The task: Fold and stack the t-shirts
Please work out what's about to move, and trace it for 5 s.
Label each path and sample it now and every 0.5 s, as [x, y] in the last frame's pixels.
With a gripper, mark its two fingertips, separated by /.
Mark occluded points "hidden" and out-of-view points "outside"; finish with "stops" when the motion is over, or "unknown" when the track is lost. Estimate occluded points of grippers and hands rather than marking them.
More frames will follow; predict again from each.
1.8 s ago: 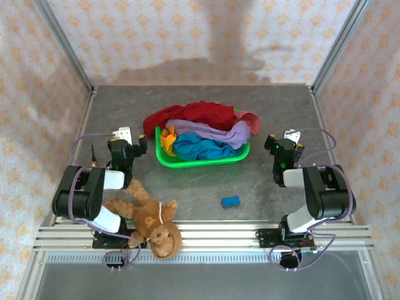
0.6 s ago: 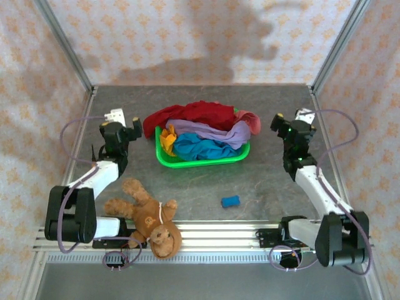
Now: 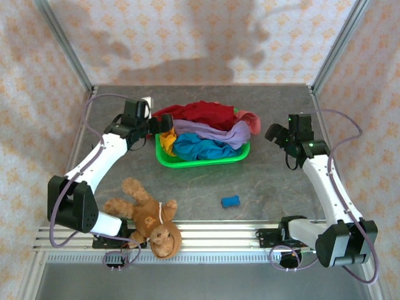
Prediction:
red t-shirt: [193, 116] [196, 116] [206, 115] [237, 114] [236, 118] [236, 119] [236, 119] [240, 121] [254, 128] [262, 132] [262, 134]
green plastic basket: [202, 139] [205, 140] [217, 139] [255, 134] [258, 134] [258, 134] [257, 133] [261, 128] [273, 126] [281, 126] [283, 126]
lavender t-shirt: [211, 133] [215, 132] [226, 130] [261, 120] [262, 120] [262, 120] [261, 119] [263, 115] [273, 113] [281, 114] [282, 114]
blue t-shirt: [204, 148] [208, 148] [221, 147] [262, 140] [264, 141] [264, 141] [264, 139] [271, 130] [288, 121] [296, 118] hidden
orange t-shirt: [168, 140] [173, 142] [188, 144] [236, 148] [238, 146] [238, 146] [238, 146] [250, 145] [276, 146] [290, 145] [291, 145]
pink t-shirt: [242, 119] [245, 118] [253, 113] [274, 97] [275, 97] [275, 97] [274, 96] [265, 93] [258, 93] stops
robot's left gripper: [148, 124]/[168, 120] [153, 144]/[173, 140] [177, 158]/[196, 153] [232, 167]/[252, 166] [211, 143]/[231, 142] [206, 122]/[224, 122] [213, 125]/[229, 123] [216, 133]/[230, 129] [254, 149]/[270, 147] [228, 136]/[245, 135] [201, 141]/[220, 139]
robot's right gripper: [273, 133]/[294, 145] [270, 137]/[290, 150] [271, 134]/[290, 148] [282, 130]/[302, 146] [280, 133]/[300, 148] [283, 134]/[302, 150] [280, 132]/[293, 149] [273, 111]/[285, 126] [288, 115]/[304, 132] [270, 118]/[289, 131] [270, 123]/[289, 134]

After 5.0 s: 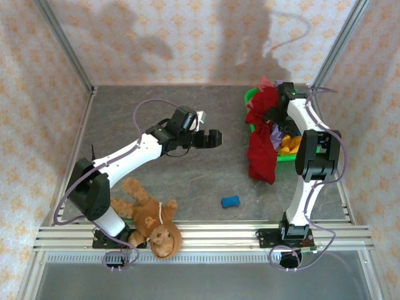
red t-shirt: [262, 134] [274, 127] [281, 122] [281, 122] [281, 122] [284, 113] [272, 105] [226, 108] [188, 139] stops
green plastic basket: [283, 126] [294, 121] [301, 118] stops
lavender t-shirt: [282, 114] [294, 109] [301, 106] stops
orange t-shirt: [291, 145] [303, 141] [309, 138] stops
pink t-shirt: [261, 94] [273, 93] [281, 92] [281, 92] [281, 92] [281, 92] [281, 93] stops
robot's left gripper: [201, 141]/[220, 140] [200, 147]/[219, 145] [203, 145]/[222, 143] [212, 154]/[230, 151] [211, 156]/[229, 153] [204, 154]/[224, 152] [186, 151]/[206, 146] [167, 160]/[187, 154] [160, 161]/[180, 154] [177, 158]/[191, 156] [191, 156]/[192, 156]
robot's right gripper: [271, 123]/[289, 134] [289, 115]/[306, 127] [293, 107]/[312, 119] [278, 127]/[295, 135] [281, 138]/[285, 139] [290, 120]/[290, 121] [294, 67]/[294, 68] [225, 40]/[228, 41] [225, 90]/[228, 91] [230, 112]/[237, 115] [228, 118]/[238, 123]

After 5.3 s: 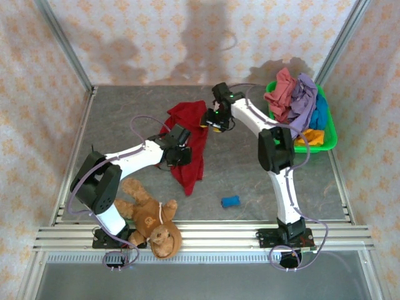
red t-shirt: [186, 141] [185, 142] [189, 110] [203, 101] [196, 110] [183, 124] [176, 137] [177, 143] [179, 143] [180, 140] [199, 119]
robot's left gripper: [187, 160]/[187, 160] [184, 159]/[184, 159] [158, 95]/[158, 95] [142, 66]/[142, 66] [167, 74]/[167, 74] [142, 73]/[143, 73] [142, 99]/[142, 99] [140, 116]/[140, 116] [138, 124]/[139, 124] [140, 124]/[140, 124] [122, 81]/[122, 81]
robot's right gripper: [204, 126]/[214, 129] [203, 125]/[203, 125] [241, 62]/[241, 62] [267, 35]/[267, 35] [256, 48]/[256, 48] [202, 127]/[202, 127] [176, 148]/[187, 151] [200, 111]/[211, 114] [203, 129]/[212, 130] [210, 124]/[210, 124] [239, 111]/[243, 112]

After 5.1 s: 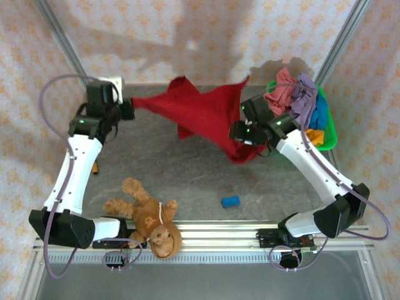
red t-shirt: [203, 114] [204, 155] [204, 155] [204, 155] [205, 151] [200, 132] [192, 130] [194, 140] stops
robot's left gripper: [128, 103]/[128, 103] [142, 146]/[143, 146] [142, 146]/[143, 146] [143, 145]/[143, 145] [143, 140]/[143, 139] [121, 83]/[121, 83] [119, 146]/[139, 143] [133, 152]/[148, 149] [136, 140]/[144, 138] [141, 140]/[145, 138] [143, 141]/[143, 141]
robot's right gripper: [234, 133]/[247, 136] [228, 135]/[240, 137] [245, 141]/[253, 143] [248, 147]/[253, 148] [250, 143]/[250, 143] [268, 68]/[268, 68] [271, 154]/[271, 154] [265, 144]/[265, 144] [260, 138]/[260, 138] [259, 135]/[259, 135] [261, 130]/[261, 130]

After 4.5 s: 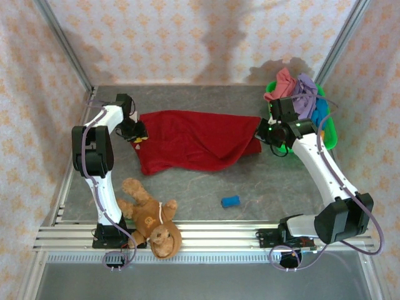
red t-shirt: [194, 140] [194, 140] [194, 139] [194, 139] [194, 139] [186, 131] [186, 132] [192, 140] [195, 143] stops
robot's left gripper: [141, 140]/[145, 138] [143, 141]/[143, 141] [140, 133]/[142, 132] [140, 144]/[146, 141] [144, 144]/[144, 144] [132, 122]/[133, 122] [121, 95]/[121, 95] [143, 149]/[152, 147] [136, 146]/[147, 143] [142, 146]/[150, 141] [143, 140]/[149, 135]
robot's right gripper: [259, 135]/[259, 135] [261, 130]/[261, 130] [261, 130]/[261, 130] [261, 131]/[261, 131] [260, 131]/[260, 131] [261, 126]/[261, 126] [268, 97]/[268, 97] [268, 135]/[268, 135] stops

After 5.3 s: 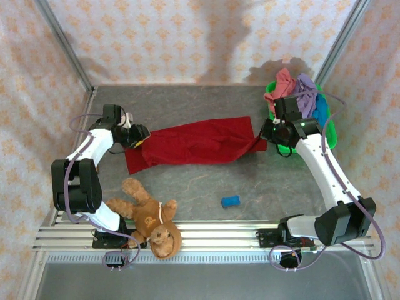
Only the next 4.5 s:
red t-shirt: [195, 143] [195, 143] [195, 143] [195, 143] [192, 141] [182, 126] [180, 106] [169, 102] [158, 97] [149, 94]
robot's left gripper: [142, 140]/[148, 135] [139, 143]/[145, 138] [143, 141]/[148, 136] [145, 138]/[147, 135] [144, 132]/[144, 132] [113, 75]/[113, 75] [77, 27]/[77, 27] outside outside outside
robot's right gripper: [267, 134]/[267, 134] [267, 134]/[267, 134] [267, 133]/[267, 133] [266, 133]/[266, 133] [266, 129]/[266, 129] [271, 99]/[271, 99] [284, 49]/[284, 49] [282, 28]/[282, 28] [278, 22]/[278, 22] [275, 24]/[275, 24]

